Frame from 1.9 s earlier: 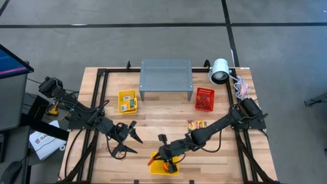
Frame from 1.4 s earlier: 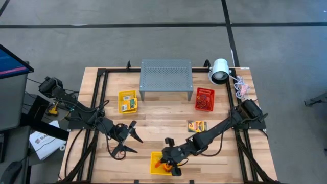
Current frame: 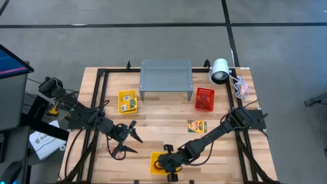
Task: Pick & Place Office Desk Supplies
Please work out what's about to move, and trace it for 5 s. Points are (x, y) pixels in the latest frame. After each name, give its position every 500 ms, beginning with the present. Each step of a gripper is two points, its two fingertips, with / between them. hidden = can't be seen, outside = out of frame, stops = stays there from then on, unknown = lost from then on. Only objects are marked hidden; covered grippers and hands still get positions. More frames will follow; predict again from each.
red rubber band: (115, 151) (115, 151) (115, 151) (115, 151) (115, 151) (115, 151) (115, 151) (116, 152) (118, 153) (123, 153) (131, 150)
robot's left gripper: (143, 143)/(138, 153) (143, 143)/(138, 153) (144, 141)/(139, 151) (138, 140)/(134, 148) (119, 141)/(117, 149) (115, 144)/(112, 152) (116, 144)/(114, 152) (116, 144)/(114, 149) (116, 146)/(116, 146) (119, 145)/(119, 146) (130, 145)/(130, 146)
robot's right gripper: (161, 168)/(161, 166) (160, 169)/(160, 161) (157, 168)/(155, 158) (158, 162)/(156, 151) (156, 154)/(156, 144) (154, 149)/(154, 140) (154, 150)/(154, 140) (154, 151)/(154, 141) (154, 151)/(154, 141) (155, 150)/(155, 141) (156, 149)/(156, 139)

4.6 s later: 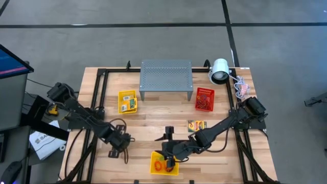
red rubber band: (124, 153) (132, 150) (138, 142) (143, 136) (144, 135) (144, 135) (145, 135) (145, 135) (146, 137) (145, 139) (149, 139)
robot's left gripper: (122, 145)/(122, 145) (131, 145)/(131, 145) (139, 140)/(139, 140) (144, 134)/(144, 134) (145, 131)/(145, 132) (145, 131)/(145, 131) (146, 131)/(146, 131) (146, 131)/(146, 131) (145, 133)/(145, 134) (146, 131)/(143, 140) (146, 128)/(143, 141)
robot's right gripper: (155, 150)/(155, 140) (155, 148)/(156, 138) (149, 142)/(150, 133) (147, 142)/(147, 133) (146, 140)/(146, 131) (145, 141)/(146, 131) (145, 138)/(145, 134) (145, 137)/(145, 137) (145, 137)/(145, 137) stops

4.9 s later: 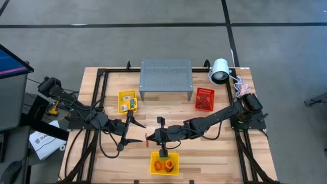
red rubber band: (147, 140) (157, 134) (174, 128) (177, 136) (179, 153) (193, 136) (196, 117) (198, 106) (201, 105) (204, 104) (204, 104)
robot's left gripper: (146, 128)/(143, 141) (146, 129)/(142, 142) (139, 135)/(133, 147) stops
robot's right gripper: (146, 139)/(146, 139) (157, 133)/(157, 133) (174, 128)/(174, 128) (182, 128)/(182, 128) (176, 162)/(176, 162) (194, 136)/(194, 136) (196, 114)/(196, 114) (197, 105)/(197, 105) (200, 102)/(200, 102) (204, 101)/(204, 101) (206, 102)/(206, 102)

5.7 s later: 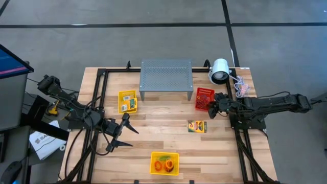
robot's left gripper: (139, 134)/(133, 146) (139, 134)/(133, 146) (141, 130)/(136, 142) (143, 125)/(139, 136) (143, 123)/(140, 135) (145, 120)/(142, 131) (145, 120)/(142, 131) (145, 120)/(142, 131) (145, 119)/(142, 130) (145, 118)/(143, 129) (145, 117)/(143, 128)
robot's right gripper: (206, 105)/(209, 102) (204, 104)/(208, 100) (204, 102)/(208, 98) (203, 102)/(207, 98) (204, 102)/(208, 98) (203, 102)/(206, 98) (206, 106)/(209, 101) (206, 105)/(209, 99) (207, 99)/(211, 92) (201, 103)/(204, 94) (191, 120)/(192, 112)

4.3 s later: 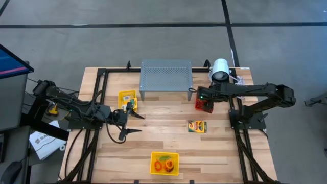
yellow crayon box: (197, 126) (197, 126) (197, 126) (196, 126) (195, 127) (192, 127) (187, 129) stops
robot's right gripper: (206, 101)/(209, 93) (192, 111)/(194, 103) (194, 132)/(195, 123) (198, 131)/(199, 129) (203, 131)/(203, 129) (195, 133)/(196, 131) (185, 131)/(185, 129) (179, 130)/(180, 124) (182, 129)/(183, 121) stops

